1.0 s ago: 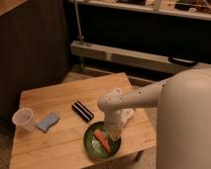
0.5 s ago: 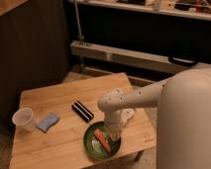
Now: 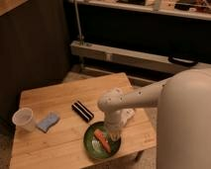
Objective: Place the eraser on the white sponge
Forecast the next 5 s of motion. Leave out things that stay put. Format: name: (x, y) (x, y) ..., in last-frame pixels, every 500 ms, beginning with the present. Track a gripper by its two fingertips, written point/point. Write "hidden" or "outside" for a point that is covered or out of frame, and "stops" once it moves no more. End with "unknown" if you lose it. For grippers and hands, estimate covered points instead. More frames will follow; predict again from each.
robot's right gripper: (113, 137)/(115, 136) (113, 137)/(115, 136) (113, 137)/(115, 136) (114, 133)/(116, 131) (106, 116)/(108, 114) (83, 99)/(85, 98) (72, 99)/(78, 93) (70, 104)/(85, 90) (71, 107)/(86, 93) (74, 108)/(88, 94) (75, 111)/(88, 98)

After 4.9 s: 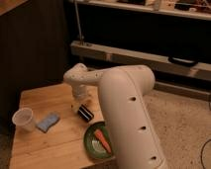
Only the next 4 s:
black eraser with white stripes: (83, 111) (83, 111) (83, 111) (76, 108) (63, 106) (54, 110) (49, 117) stops
robot's right gripper: (75, 110)/(88, 97) (76, 112)/(87, 102) (80, 111)/(83, 108) (76, 106)/(76, 105) (62, 102)/(63, 101) (52, 107)/(53, 106) (46, 116)/(47, 115) (42, 122)/(50, 111) (39, 126)/(54, 107)

